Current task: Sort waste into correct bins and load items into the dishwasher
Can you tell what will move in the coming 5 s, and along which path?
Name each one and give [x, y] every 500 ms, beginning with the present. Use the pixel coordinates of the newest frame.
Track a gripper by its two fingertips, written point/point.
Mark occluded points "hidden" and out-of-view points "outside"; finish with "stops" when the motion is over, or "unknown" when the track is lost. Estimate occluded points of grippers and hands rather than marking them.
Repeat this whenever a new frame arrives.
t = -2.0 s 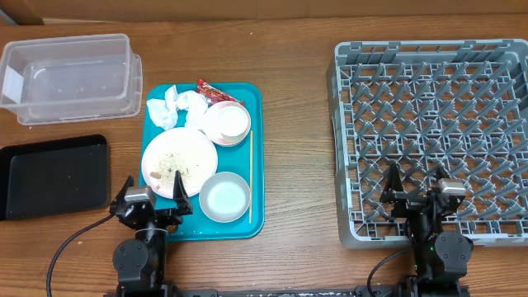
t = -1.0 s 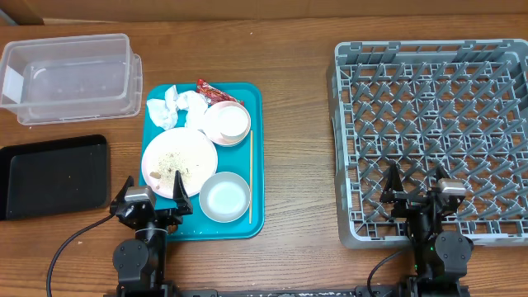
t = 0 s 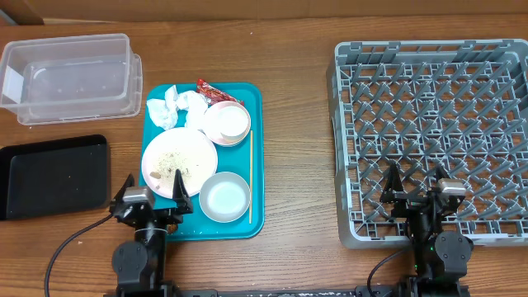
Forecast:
robot's left gripper: [134, 175]/[178, 171] [163, 166]/[199, 174] [150, 146]/[193, 147] [134, 195]/[166, 166] [138, 237]/[163, 198] [145, 236]/[158, 212] [152, 235]/[162, 218] [156, 231]/[168, 213] [159, 231]/[171, 213] [165, 224]/[167, 221] [150, 194]/[151, 191]

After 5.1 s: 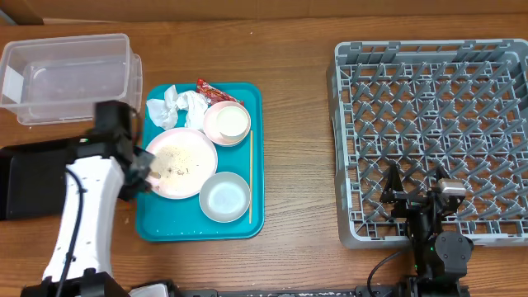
black tray: [53, 177] [53, 177] [53, 177] [53, 177] [54, 177] [60, 177] [60, 177] [60, 177] [62, 184] [69, 211] [65, 204]
robot's left gripper: [138, 184]/[139, 181] [65, 182]/[68, 160] [79, 189]/[85, 148] [92, 169]/[92, 168] [104, 174]/[104, 174] [111, 184]/[111, 184] [94, 181]/[108, 160] [110, 175]/[126, 159] [116, 180]/[128, 171] [120, 181]/[120, 181] [118, 179]/[118, 179]

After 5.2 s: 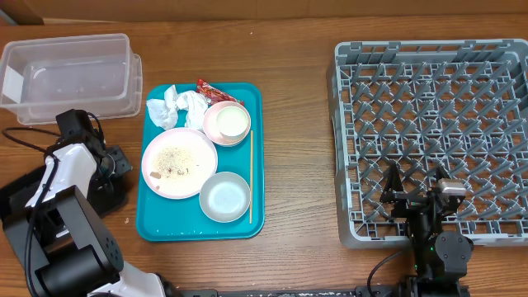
black tray: [63, 200] [62, 183] stops
robot's left gripper: [117, 176]/[117, 176] [121, 185]/[121, 185] [118, 194]/[131, 194] [94, 176]/[134, 175] [100, 115]/[135, 104] [175, 122]/[207, 116] [228, 114]/[237, 115] [209, 151]/[210, 151] [214, 176]/[214, 176] [210, 168]/[210, 168] [221, 181]/[221, 181]

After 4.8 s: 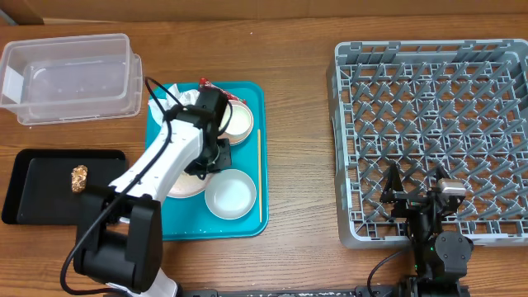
large pink plate: [182, 163] [182, 163] [182, 163] [179, 162] [173, 174] [157, 157] [125, 146] [94, 153] [82, 154] [66, 154] [66, 152]
rice leftovers: [176, 162] hidden hidden hidden [177, 186] [161, 168] [126, 158] [91, 168] [89, 182] [74, 191] [74, 191]
pale grey bowl: [230, 194] [238, 210] stops
robot's left gripper: [214, 170]/[214, 170] [220, 185]/[221, 184] [203, 177]/[219, 176] [211, 175]/[215, 175] [210, 177]/[210, 177] [195, 149]/[195, 149] [158, 127]/[158, 127] [115, 125]/[115, 125] [83, 126]/[83, 125] [49, 129]/[49, 129] [46, 129]/[46, 129]

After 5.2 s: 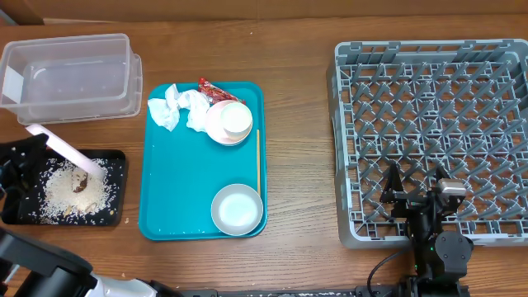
large pink plate: [66, 152] [88, 150] [136, 156] [174, 163] [185, 164] stops
crumpled white napkin: [196, 107] [196, 107] [196, 107] [196, 107] [196, 107] [196, 107] [196, 109] [189, 94] [144, 60] [94, 81] hidden
robot's left gripper: [45, 136]/[45, 136] [63, 138]/[63, 138] [174, 139]/[174, 139] [200, 148]/[200, 148] [182, 146]/[211, 140] [161, 90]/[194, 76] [178, 109]/[205, 98] [188, 114]/[188, 114] [131, 31]/[131, 31] [58, 62]/[83, 43] [119, 82]/[142, 66]

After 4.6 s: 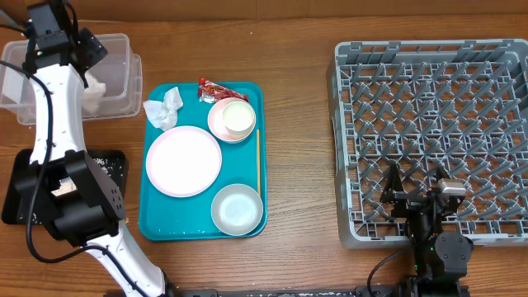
crumpled white napkin: [163, 110] [163, 110] [163, 110] hidden hidden hidden [107, 84] stops
robot's left gripper: [54, 72]/[88, 47] [135, 88]/[160, 72] [156, 107]/[187, 100] [156, 115]/[180, 111] [169, 115]/[169, 115] [140, 40]/[140, 40] [62, 52]/[78, 43] [123, 55]/[148, 36] [197, 79]/[226, 56] [196, 97]/[218, 67] [208, 94]/[216, 82]

